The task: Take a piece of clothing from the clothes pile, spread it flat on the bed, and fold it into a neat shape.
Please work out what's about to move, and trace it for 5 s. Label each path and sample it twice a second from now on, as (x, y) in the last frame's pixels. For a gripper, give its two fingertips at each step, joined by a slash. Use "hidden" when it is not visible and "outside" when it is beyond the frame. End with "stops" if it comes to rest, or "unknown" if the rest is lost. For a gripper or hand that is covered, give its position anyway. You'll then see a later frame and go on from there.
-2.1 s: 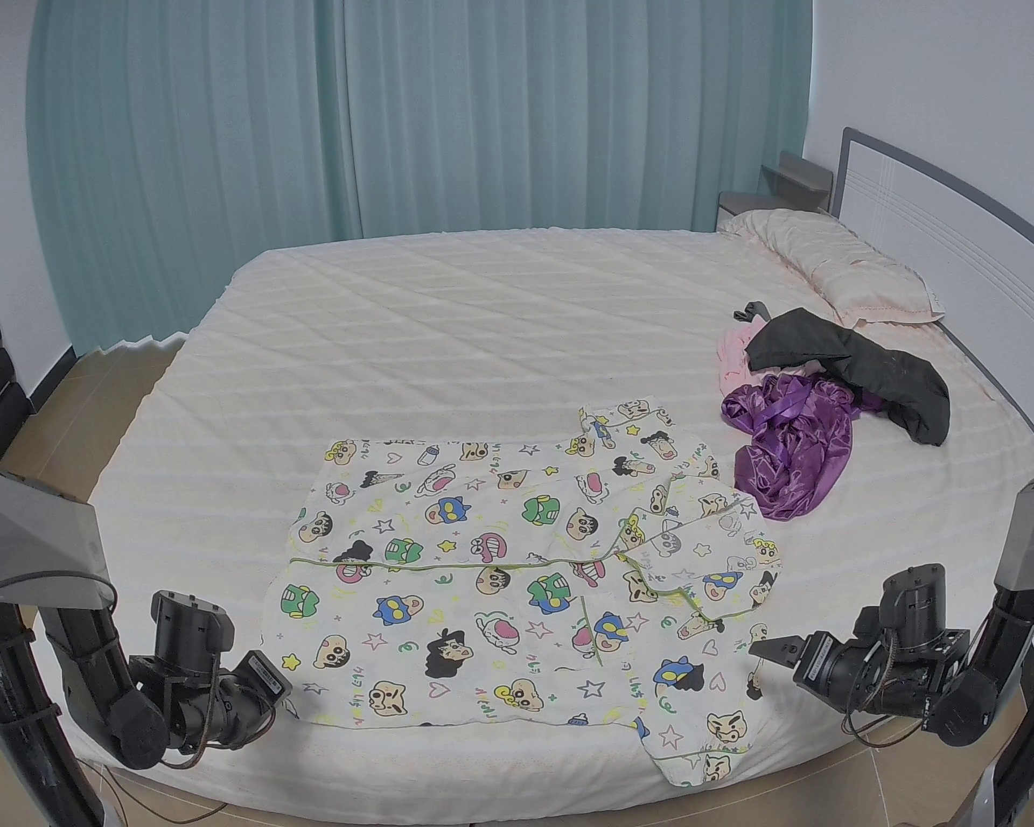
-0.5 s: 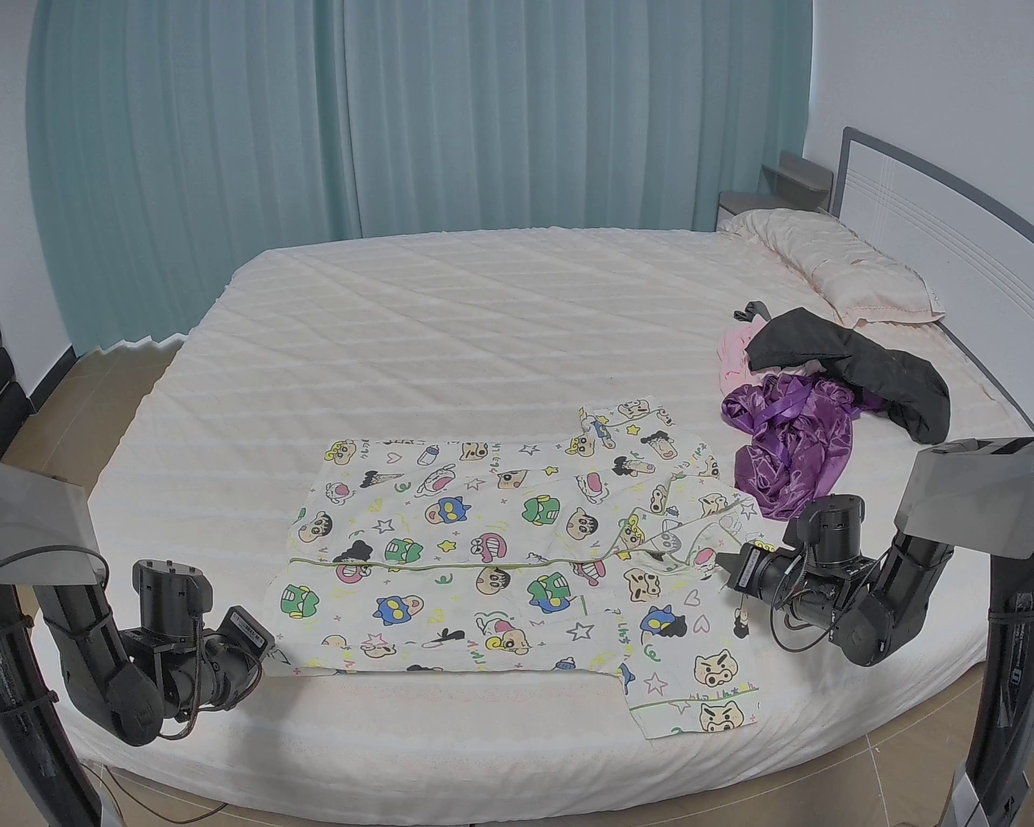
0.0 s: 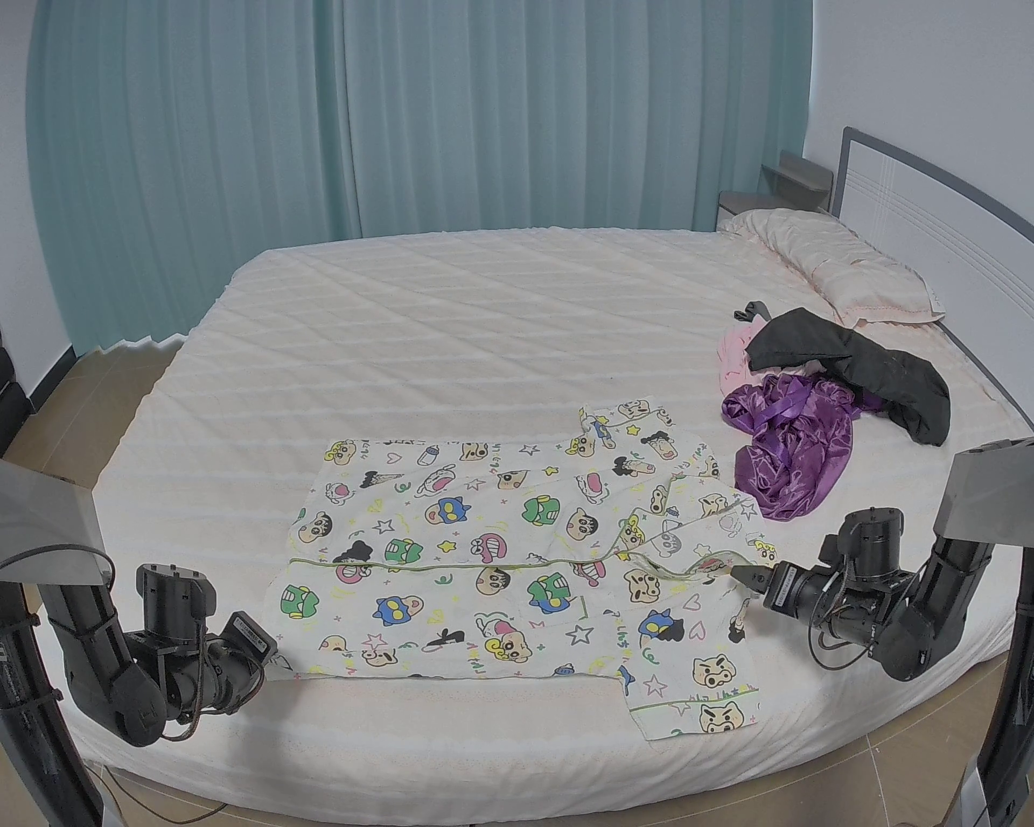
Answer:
white cartoon-print pajama shirt: (532, 569) (532, 569) (532, 569) (532, 569) (532, 578) (532, 588) (533, 596) (535, 613) (538, 631) (538, 608) (538, 583)
robot's left gripper: (271, 652)/(273, 649) (271, 653)/(273, 650) (272, 655)/(273, 652) (271, 657)/(273, 654) (268, 665)/(270, 662) (269, 690)/(272, 687) (276, 722)/(279, 720) (273, 755)/(276, 753) (271, 777)/(275, 776) (279, 725)/(282, 723) (281, 633)/(284, 631)
robot's right gripper: (736, 569)/(788, 590) (744, 626)/(795, 638) (700, 693)/(756, 692) (727, 700)/(735, 699) (748, 717)/(751, 717) (773, 733)/(776, 733) (787, 751)/(790, 751) (802, 764)/(805, 764) (817, 784)/(821, 783) (820, 727)/(823, 726) (815, 638)/(818, 639)

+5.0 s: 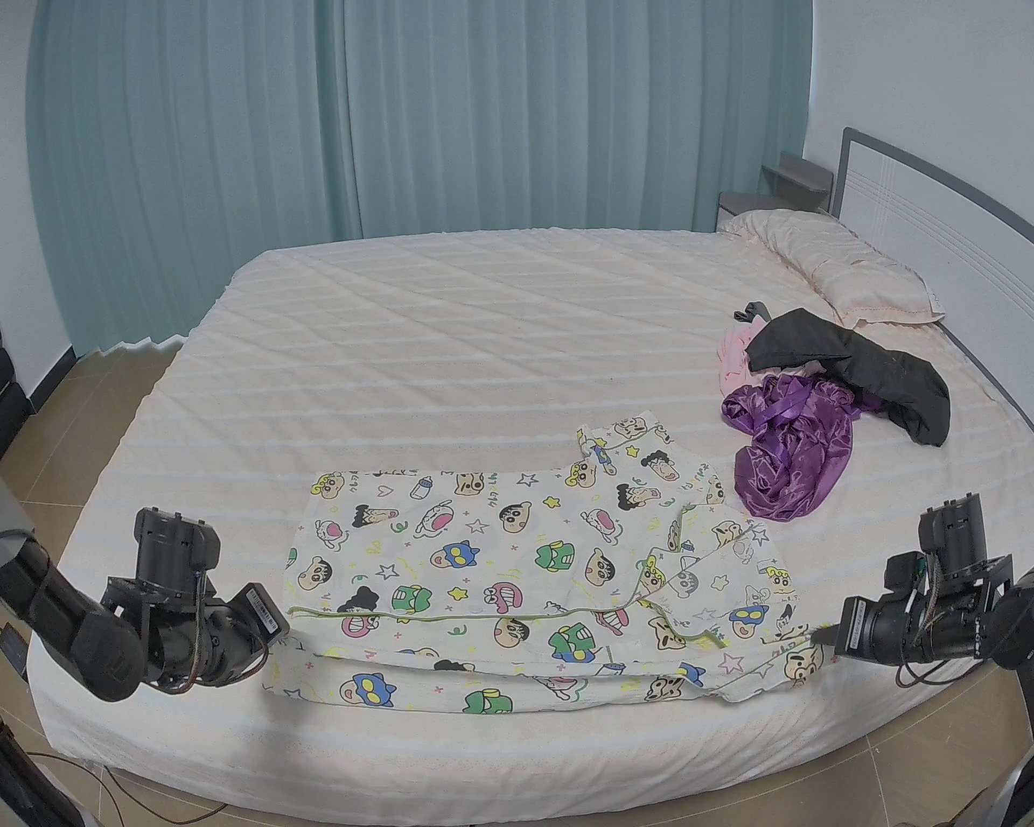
robot's left gripper: (281, 633)/(284, 631) (306, 585)/(308, 582) (314, 576)/(317, 573) (289, 604)/(328, 547) (259, 626)/(287, 555) (266, 638)/(293, 566) stops
robot's right gripper: (815, 638)/(818, 639) (777, 561)/(780, 563) (754, 538)/(757, 540) (740, 507)/(783, 558) (743, 530)/(783, 589) (723, 520)/(764, 577) (729, 536)/(757, 574) (752, 561)/(754, 563) (758, 566)/(760, 568) (764, 608)/(766, 610) (736, 622)/(803, 658)

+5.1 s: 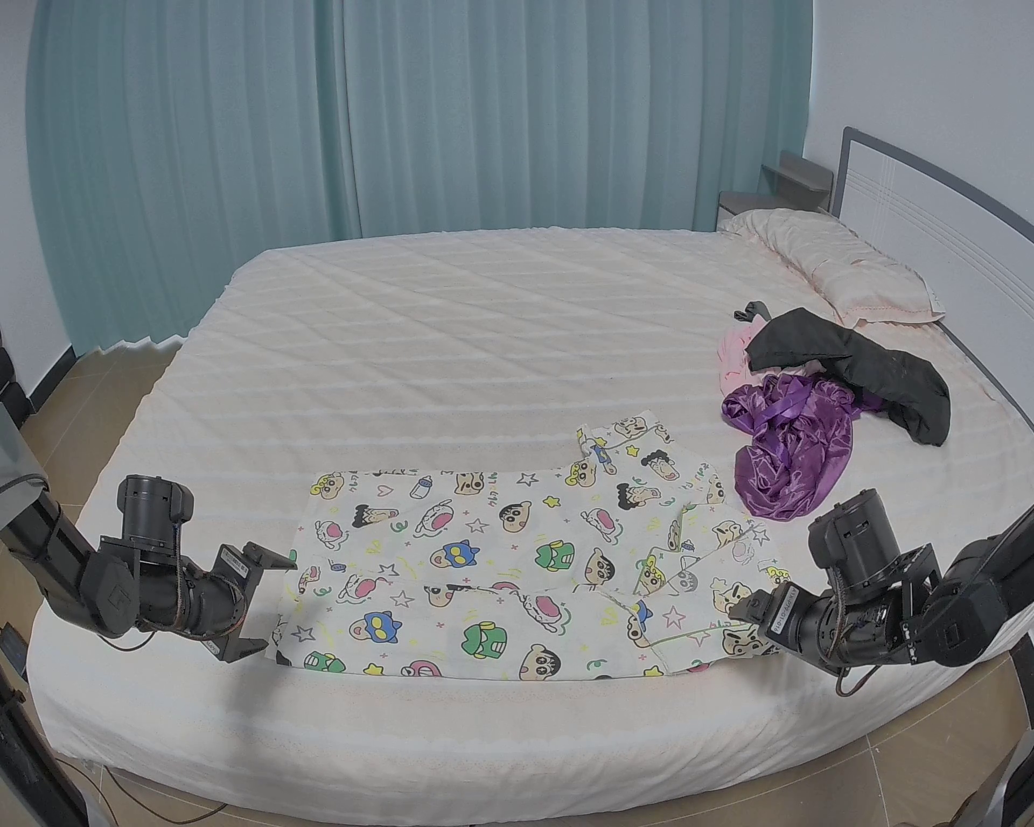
robot's left gripper: (266, 641)/(293, 568) (266, 641)/(293, 569) (267, 642)/(295, 570) (264, 643)/(296, 575) (254, 648)/(302, 603) (248, 638)/(303, 604) (244, 645)/(301, 617) (243, 644)/(298, 614) (262, 646)/(317, 627) (268, 634)/(322, 620) (278, 636)/(331, 617)
robot's right gripper: (735, 614)/(803, 650) (688, 586)/(753, 627) (693, 611)/(754, 649) (717, 587)/(776, 630) (751, 602)/(808, 645) (757, 607)/(815, 649) (759, 608)/(816, 651) (758, 596)/(813, 639) (761, 613)/(812, 654) (760, 622)/(811, 661) (759, 626)/(809, 665)

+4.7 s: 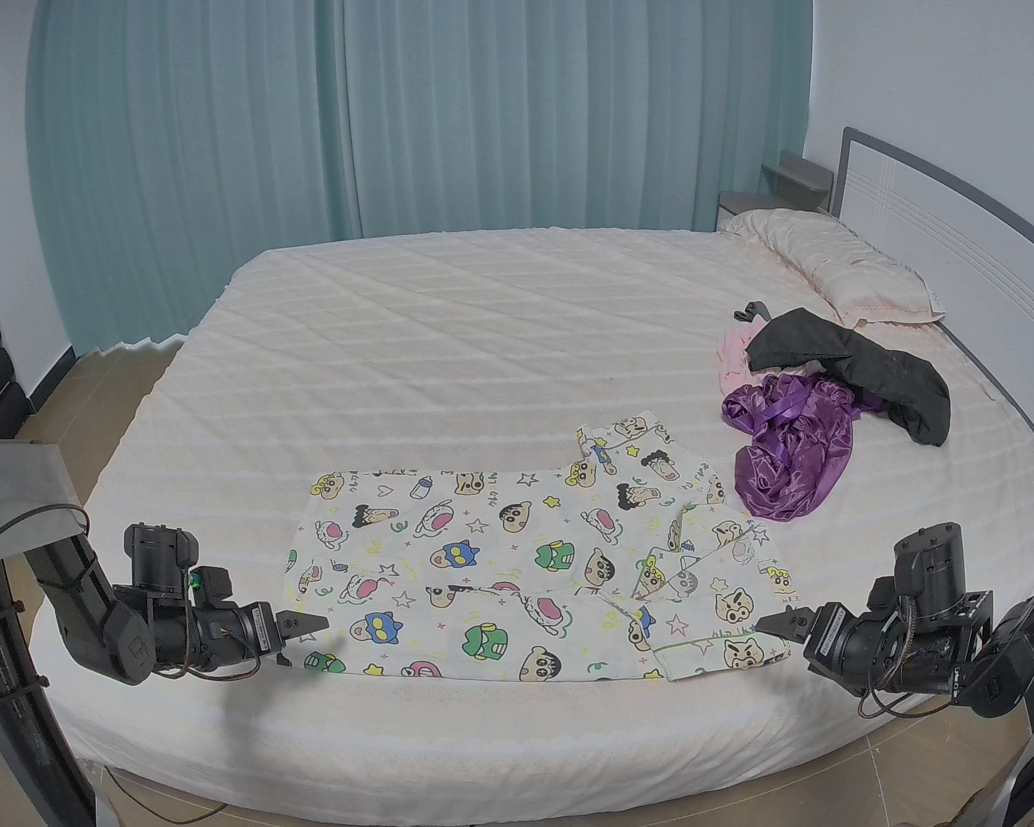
robot's left gripper: (272, 640)/(325, 624) (285, 635)/(321, 622) (290, 647)/(292, 647) (284, 665)/(286, 664) (278, 676)/(281, 675) (249, 688)/(302, 671) (247, 619)/(303, 598) (283, 608)/(337, 597) (294, 610)/(347, 599) (318, 613)/(321, 612) (313, 612)/(315, 611)
robot's right gripper: (761, 624)/(811, 663) (759, 626)/(809, 665) (760, 628)/(810, 667) (759, 630)/(809, 669) (759, 634)/(809, 672) (759, 635)/(809, 673) (758, 635)/(809, 673) (756, 644)/(808, 678) (755, 647)/(808, 681) (761, 606)/(816, 632) (734, 585)/(788, 591)

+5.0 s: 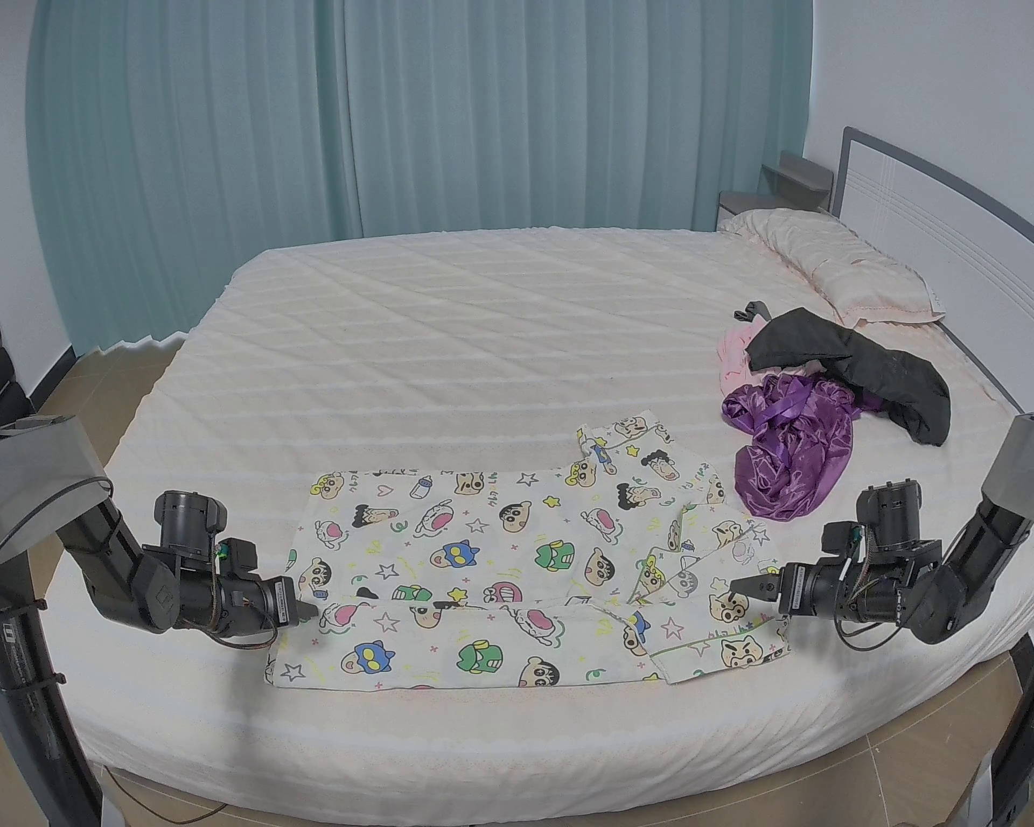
white cartoon-print pajama shirt: (533, 573) (533, 573) (533, 573) (532, 571) (532, 569) (532, 569) (532, 569) (531, 573) (529, 594) (528, 615) (530, 633)
robot's left gripper: (313, 612)/(315, 611) (312, 612)/(315, 612) (311, 614)/(313, 613) (300, 610)/(302, 609) (305, 607)/(307, 606) (304, 604)/(317, 601) (264, 588)/(316, 564) (255, 567)/(303, 531) (256, 559)/(301, 517) stops
robot's right gripper: (734, 585)/(788, 591) (704, 593)/(751, 588) (721, 598)/(726, 598) (724, 573)/(726, 572) (719, 559)/(721, 559) (712, 564)/(723, 564) (716, 537)/(763, 550) (727, 520)/(777, 545) stops

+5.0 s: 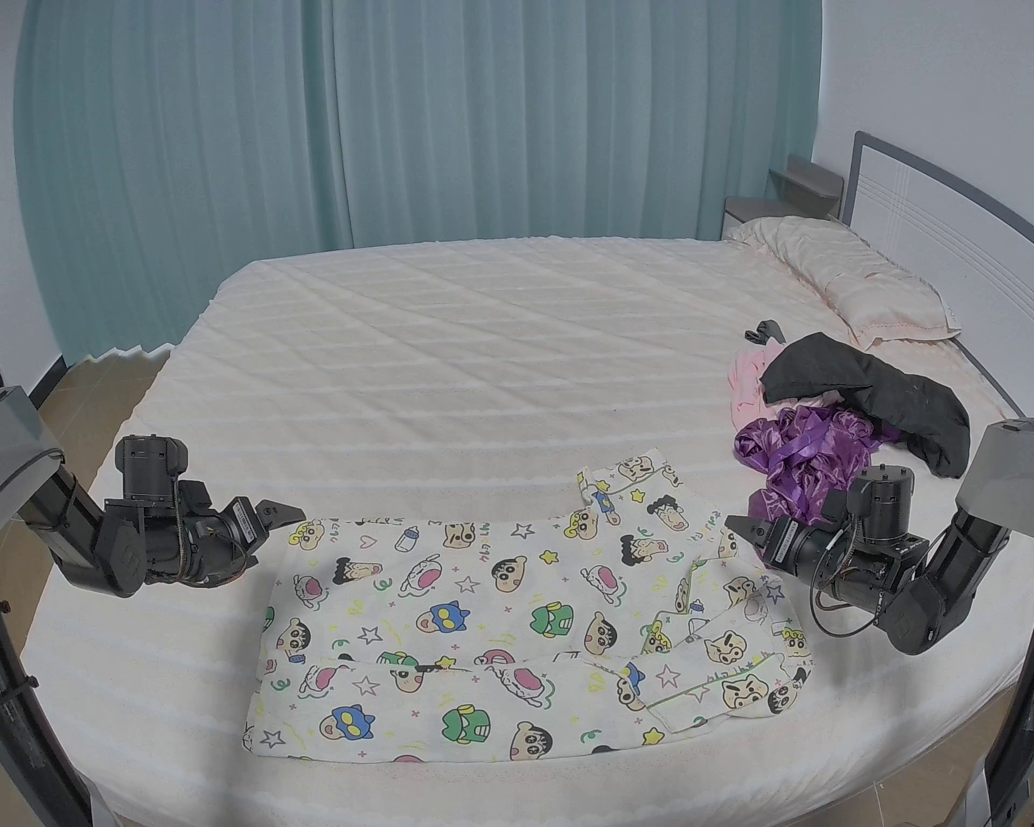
robot's left gripper: (256, 559)/(302, 518) (257, 540)/(304, 501) (268, 543)/(320, 521) (293, 543)/(342, 523) (315, 540)/(317, 539) (298, 528)/(299, 527) (292, 530)/(294, 529) (292, 531)/(294, 530) (288, 525)/(290, 524) (285, 512)/(287, 511) (285, 510)/(287, 509)
robot's right gripper: (730, 520)/(780, 545) (727, 521)/(777, 545) (716, 527)/(768, 550) (714, 528)/(767, 551) (700, 488)/(753, 514) (667, 473)/(722, 493) (644, 477)/(699, 492) (659, 496)/(664, 497) (676, 473)/(678, 473) (680, 459)/(682, 460) (681, 456)/(683, 456)

